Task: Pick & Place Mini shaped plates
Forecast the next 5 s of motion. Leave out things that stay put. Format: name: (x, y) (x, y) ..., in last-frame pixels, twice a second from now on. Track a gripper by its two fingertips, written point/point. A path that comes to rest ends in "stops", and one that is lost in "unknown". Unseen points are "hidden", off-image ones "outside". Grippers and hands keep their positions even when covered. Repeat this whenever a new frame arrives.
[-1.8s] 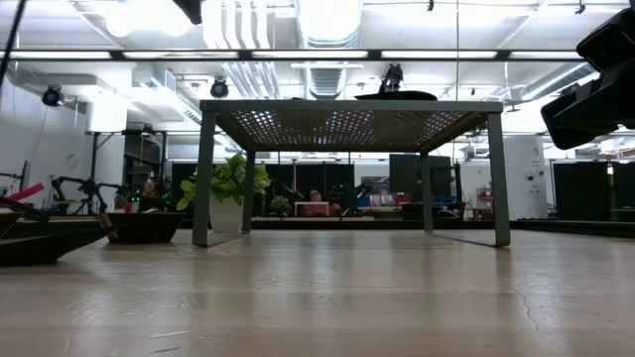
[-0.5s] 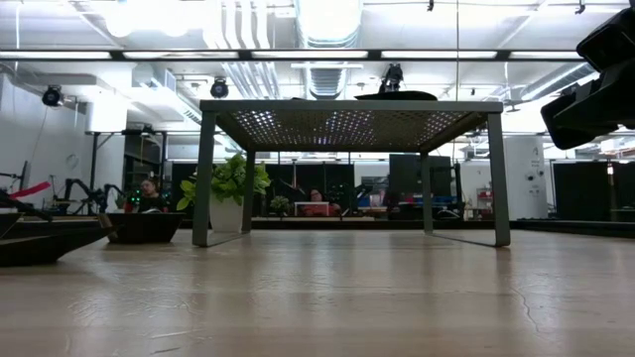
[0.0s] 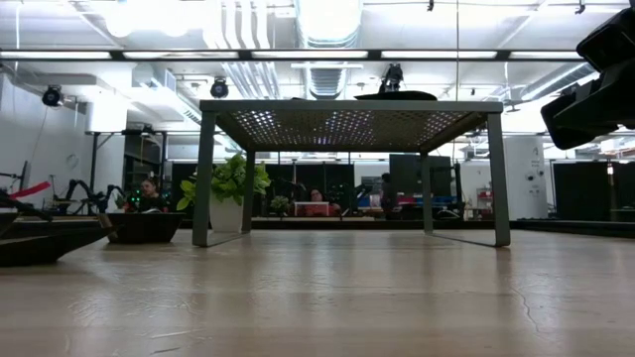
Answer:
black square mini dish: hidden (8, 137) hidden (295, 3) (308, 1) (335, 8) (319, 30) (316, 33) (323, 29) (325, 31) (339, 38)
robot's right gripper: (559, 122)/(559, 122) (559, 122)/(559, 122) (559, 122)/(559, 123) (559, 122)/(559, 122) (558, 122)/(557, 122) (577, 6)/(577, 6) outside outside outside outside outside

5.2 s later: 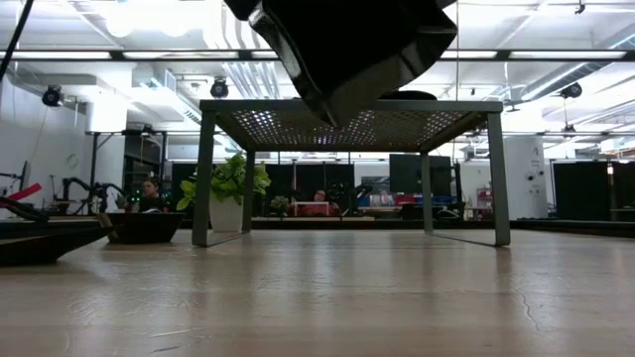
black square mini dish: (349, 42) (383, 60) (396, 61) (396, 58) (399, 91) hidden hidden hidden hidden hidden hidden
robot's left gripper: outside outside outside outside outside outside (114, 58)/(85, 24) (71, 146)/(57, 151) (116, 186)/(113, 195) (125, 195)/(123, 206) (123, 208)/(122, 209)
robot's right gripper: outside (431, 7)/(431, 7) outside (402, 47)/(402, 47) (402, 85)/(402, 85) (402, 91)/(401, 88) (415, 51)/(412, 51) (433, 11)/(427, 14) (442, 21)/(435, 25) stops

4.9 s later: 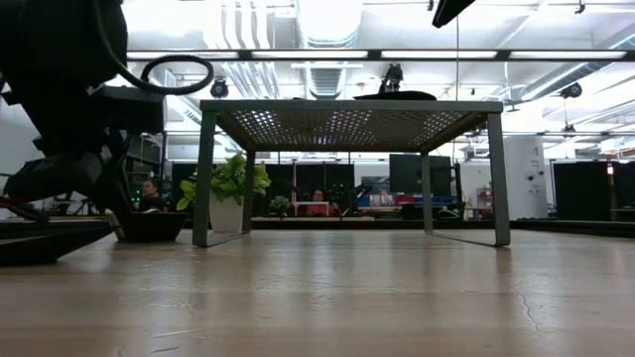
black square mini dish: (148, 226) (143, 228) (143, 228) (143, 228) (134, 228) (115, 190) (137, 77) (182, 12) (223, 1) (236, 0) (247, 0)
robot's left gripper: (127, 204)/(125, 208) (115, 198)/(115, 198) (109, 187)/(107, 189) (127, 201)/(120, 212) (122, 218)/(119, 222) (111, 191)/(111, 191) (85, 30)/(85, 30) outside outside outside outside
robot's right gripper: (441, 24)/(437, 26) (441, 25)/(438, 26) (444, 30)/(440, 32) (449, 43)/(446, 44) (449, 43)/(445, 44) (450, 43)/(446, 44) (476, 10)/(469, 15) outside outside outside outside

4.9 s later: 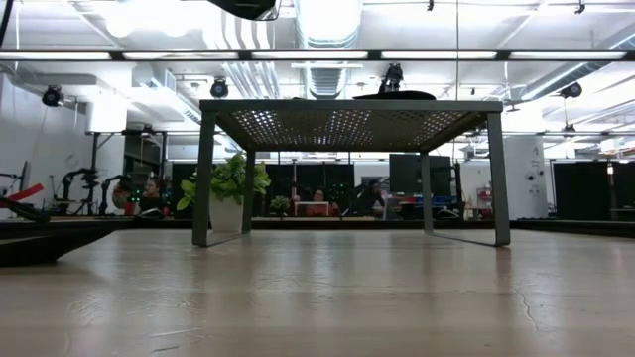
black square mini dish: (243, 0) (264, 0) (286, 0) (332, 3) (373, 17) (387, 68) (393, 96) hidden hidden hidden hidden
robot's left gripper: outside outside outside outside outside outside outside outside (125, 11)/outside (52, 154)/(31, 128) (20, 127)/outside
robot's right gripper: outside outside outside (348, 8)/(348, 8) (387, 12)/(387, 12) (396, 70)/(396, 70) (395, 95)/(395, 95) (400, 99)/(398, 98) (407, 33)/(401, 41) outside outside

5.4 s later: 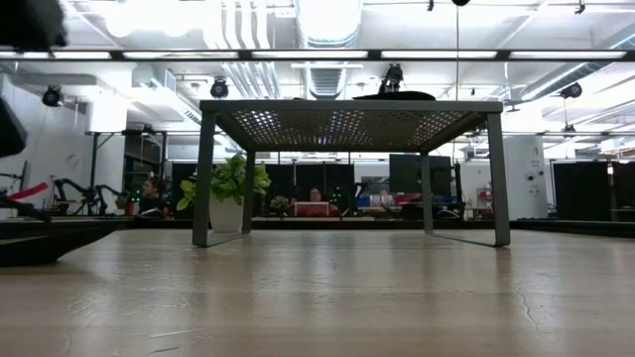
black shallow mini plate: hidden hidden hidden hidden hidden (84, 137) (149, 94) (215, 41) (223, 0) hidden hidden
robot's left gripper: outside outside outside outside outside outside (169, 94)/(169, 94) (209, 69)/(209, 69) outside outside outside
robot's right gripper: outside outside outside outside outside/(446, 2) outside outside outside outside outside outside

